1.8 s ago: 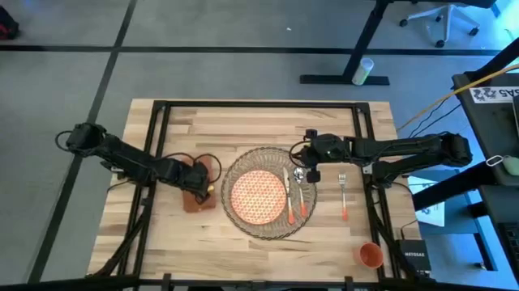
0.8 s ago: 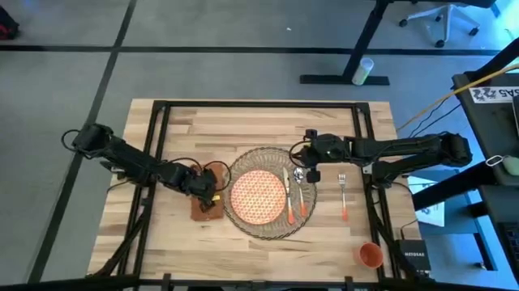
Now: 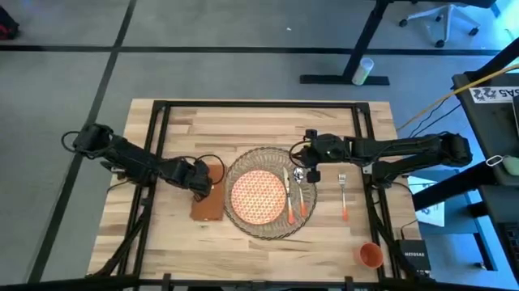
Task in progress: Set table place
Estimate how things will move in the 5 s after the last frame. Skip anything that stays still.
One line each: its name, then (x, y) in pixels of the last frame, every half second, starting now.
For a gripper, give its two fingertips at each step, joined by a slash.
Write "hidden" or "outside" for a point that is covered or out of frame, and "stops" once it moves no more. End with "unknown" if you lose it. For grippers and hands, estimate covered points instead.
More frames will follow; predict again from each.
left gripper: (199, 198)/(202, 196) (200, 199)/(204, 197) (207, 199)/(210, 197) (210, 194)/(214, 192) (209, 191)/(212, 189) (205, 191)/(208, 189) (201, 190)/(204, 188) (202, 190)/(206, 188) (205, 187)/(208, 185) (211, 185)/(214, 183) (213, 182)/(215, 180)
right gripper: (293, 158)/(293, 154) (293, 158)/(293, 154) (293, 158)/(293, 154) (293, 158)/(293, 154) (293, 158)/(293, 154) (293, 158)/(293, 154) (293, 158)/(293, 154) (293, 158)/(293, 154) (293, 157)/(293, 154) (312, 162)/(312, 158) (331, 191)/(328, 186)

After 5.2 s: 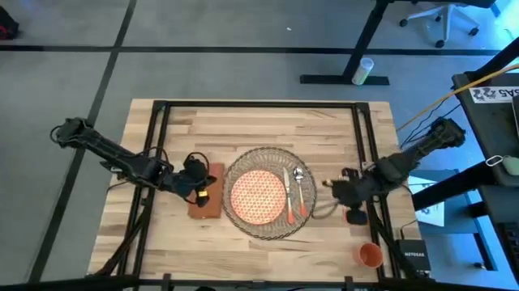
orange cup: (368, 255) (368, 255) (368, 255) hidden hidden (330, 206) (315, 168) (311, 158) (306, 147) (304, 140) (305, 140)
right gripper: (339, 202)/(335, 197) (374, 251)/(362, 248) (373, 262)/(360, 259) (365, 258)/(358, 255) (355, 247)/(352, 244) (334, 205)/(331, 202) (322, 168)/(318, 164) (316, 157)/(312, 154) (310, 146)/(306, 144) (307, 138)/(303, 137) (308, 137)/(304, 136)

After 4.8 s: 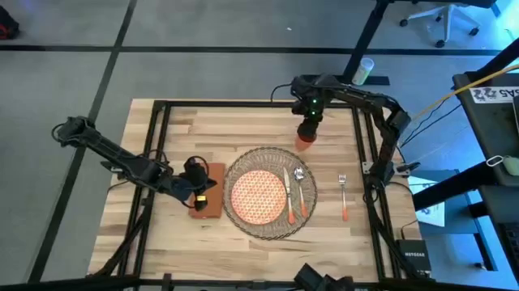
right gripper: (308, 137)/(304, 136) (307, 137)/(303, 135) (306, 139)/(302, 137) (306, 140)/(300, 138) (307, 137)/(298, 135) (306, 125)/(296, 122) (307, 117)/(298, 115) (302, 133)/(293, 130) (290, 161)/(285, 156) (281, 188)/(278, 180) (278, 207)/(274, 199)

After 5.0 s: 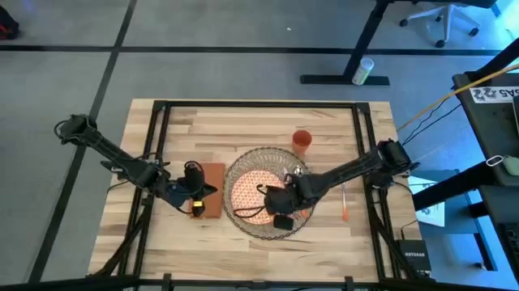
fork with orange handle: (343, 196) (343, 196) (343, 196) (343, 196) (343, 195) (343, 195) hidden hidden hidden (221, 176) (217, 175)
left gripper: (217, 191)/(217, 189) (216, 193)/(217, 192) (215, 193)/(216, 192) (215, 194)/(215, 192) (214, 194)/(215, 193) (214, 195)/(215, 193) (213, 195)/(213, 194) (217, 190)/(217, 188) (222, 183)/(222, 181) (224, 177)/(224, 174) (213, 170)/(213, 167)
right gripper: (278, 207)/(274, 199) (312, 209)/(305, 202) (348, 202)/(336, 202) (347, 202)/(338, 202) (346, 201)/(340, 201) (340, 200)/(337, 200) (319, 198)/(316, 197) (285, 192)/(284, 190) (248, 184)/(248, 182) (221, 178)/(221, 175) (217, 177)/(217, 175)

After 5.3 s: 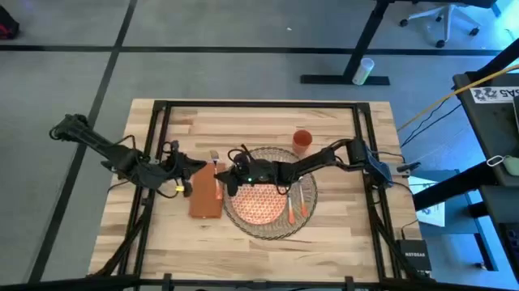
fork with orange handle: (217, 175) (202, 186) stops
left gripper: (206, 165)/(206, 162) (201, 171)/(201, 169) (200, 173)/(200, 171) (199, 173)/(199, 171) (199, 173)/(199, 171) (199, 173)/(199, 171) (199, 173)/(199, 171) (199, 173)/(199, 171) (199, 173)/(199, 171) (198, 174)/(198, 171) (196, 169)/(196, 166)
right gripper: (215, 177)/(215, 175) (200, 187)/(200, 184) (204, 188)/(204, 186) (204, 188)/(204, 185) (204, 189)/(204, 186) (204, 188)/(204, 186) (202, 188)/(204, 185) (200, 188)/(204, 182) (199, 187)/(204, 177) (205, 181)/(208, 171) (221, 163)/(221, 154)

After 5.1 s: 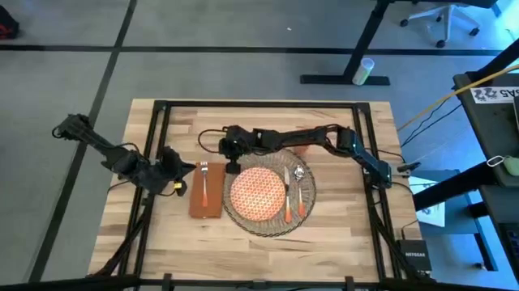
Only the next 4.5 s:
left gripper: (195, 167)/(195, 165) (192, 164)/(193, 162) (198, 166)/(200, 163) (203, 168)/(205, 164) (202, 172)/(207, 169) (203, 175)/(207, 174) (204, 179)/(207, 178) (207, 181)/(210, 179) (215, 178)/(216, 176) (219, 176)/(220, 174)
right gripper: (225, 159)/(224, 150) (238, 162)/(239, 154) (246, 174)/(246, 165) (252, 184)/(253, 175) (255, 188)/(256, 180) (255, 188)/(256, 180) (255, 188)/(256, 180) (262, 187)/(263, 180) (279, 184)/(279, 180) (289, 183)/(289, 180)

